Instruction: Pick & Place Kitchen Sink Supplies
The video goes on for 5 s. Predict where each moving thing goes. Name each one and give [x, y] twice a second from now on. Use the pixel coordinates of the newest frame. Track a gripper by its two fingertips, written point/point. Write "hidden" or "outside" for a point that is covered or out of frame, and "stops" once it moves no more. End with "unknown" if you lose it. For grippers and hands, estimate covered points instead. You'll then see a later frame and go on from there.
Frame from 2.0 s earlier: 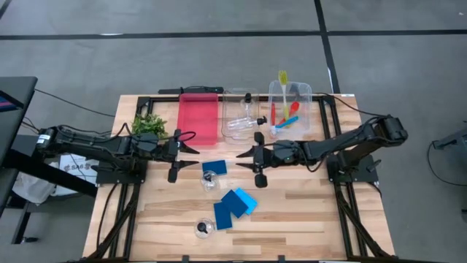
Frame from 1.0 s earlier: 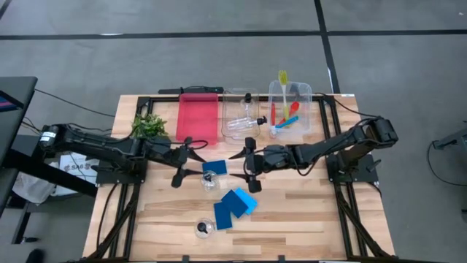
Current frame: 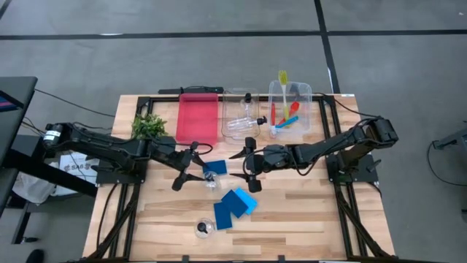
clear pump bottle: [212, 181] [212, 181] [213, 180] [214, 175] [216, 165] [221, 144] [226, 117] [231, 90] [231, 95] [231, 100] [229, 100]
robot's left gripper: [209, 169]/[205, 180] [211, 170]/[207, 181] [214, 169]/[210, 180] [215, 170]/[213, 174] [212, 162]/[210, 167] [213, 130]/[213, 135] [229, 92]/[230, 97] [230, 83]/[231, 86] [230, 85]/[231, 88] stops
robot's right gripper: [230, 176]/[229, 161] [229, 176]/[228, 161] [229, 176]/[228, 161] [229, 175]/[228, 160] [242, 170]/[241, 155] [257, 158]/[260, 145] [258, 158]/[262, 145] stops

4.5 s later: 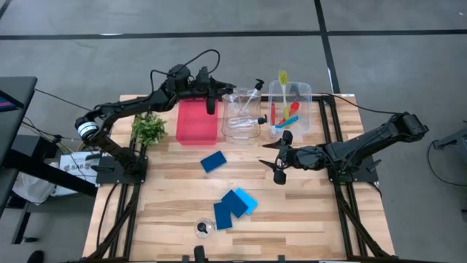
clear pump bottle: [231, 100] [229, 100] [212, 109] [189, 122] [191, 121] stops
robot's left gripper: [229, 87]/[230, 90] [229, 86]/[230, 92] [228, 85]/[230, 93] [169, 101]/[167, 115] [169, 96]/[173, 102] [197, 98]/[199, 101] [192, 112]/[194, 114] [194, 118]/[197, 121] [194, 115]/[194, 120] [194, 117]/[192, 121] [191, 125]/[188, 128]
robot's right gripper: [259, 162]/[262, 148] [259, 162]/[262, 148] [259, 162]/[262, 148] [257, 159]/[260, 144] [256, 155]/[260, 141] [252, 148]/[255, 135] [254, 145]/[257, 132] [255, 140]/[259, 128] [257, 142]/[259, 130] stops

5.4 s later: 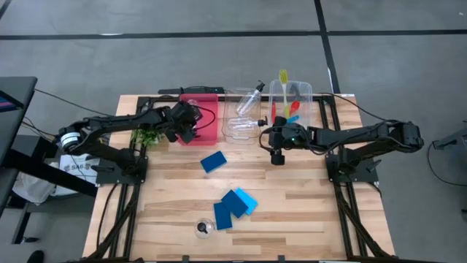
robot's left gripper: [196, 125]/[192, 128] [195, 128]/[191, 130] [197, 131]/[193, 132] [200, 131]/[196, 133] [201, 127]/[197, 129] [202, 125]/[198, 128] [204, 126]/[198, 130] [203, 124]/[199, 128] [207, 121]/[203, 124] [206, 122]/[202, 126] [206, 126]/[202, 130]

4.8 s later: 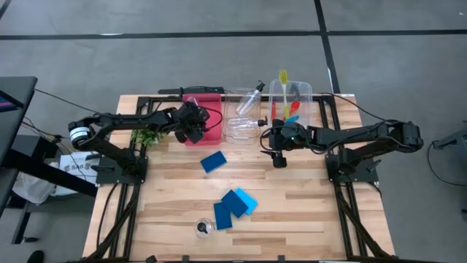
clear pump bottle: [196, 116] [196, 116] [194, 116] [189, 115] [193, 115] [196, 115] [204, 119] [209, 118] stops
robot's left gripper: [205, 125]/[201, 129] [206, 129]/[201, 133] [206, 129]/[201, 133] [206, 130]/[201, 135] [203, 130]/[203, 130] [201, 117]/[201, 117] [199, 117]/[199, 118] [204, 142]/[204, 142] [201, 154]/[201, 154] [194, 151]/[194, 151] [192, 154]/[193, 154]
robot's right gripper: [260, 150]/[260, 137] [260, 150]/[260, 137] [260, 151]/[259, 138] [260, 151]/[259, 138] [259, 151]/[259, 138] [258, 150]/[258, 137] [254, 145]/[254, 132] [250, 127]/[251, 113] [231, 131]/[229, 118] [221, 139]/[215, 128] [221, 149]/[214, 139]

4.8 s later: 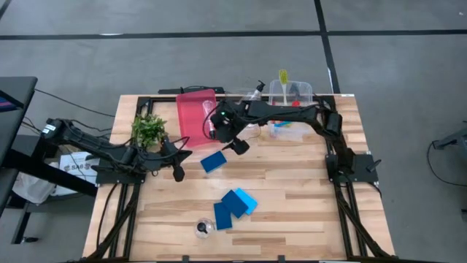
robot's left gripper: [192, 152]/[192, 152] [192, 153]/[192, 153] [191, 148]/[191, 148] [191, 148]/[191, 148] [191, 150]/[192, 150] [192, 150]/[192, 150] [193, 150]/[193, 150] [193, 150]/[193, 150] [194, 151]/[194, 151] [195, 150]/[195, 150] [194, 141]/[194, 141]
robot's right gripper: [223, 148]/[215, 139] [219, 146]/[212, 135] [220, 144]/[214, 134] [224, 151]/[217, 142] [221, 147]/[213, 138] [223, 141]/[217, 131] [213, 130]/[206, 121] [213, 135]/[203, 128] [215, 135]/[206, 129] [211, 128]/[202, 121] [222, 99]/[221, 85]

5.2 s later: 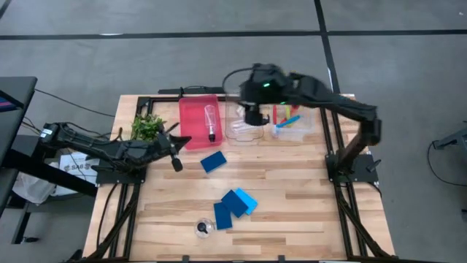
robot's left gripper: [192, 137]/[192, 137] [191, 120]/[191, 120] [204, 104]/[204, 104] [203, 114]/[203, 114] [205, 116]/[205, 116] [207, 116]/[205, 120] [208, 122]/[204, 126] [212, 121]/[208, 125] [213, 126]/[209, 128] [214, 131]/[209, 133] [213, 135]/[208, 137]
robot's right gripper: [238, 99]/[240, 83] [267, 111]/[273, 98] [271, 132]/[276, 120] [271, 136]/[276, 124] stops

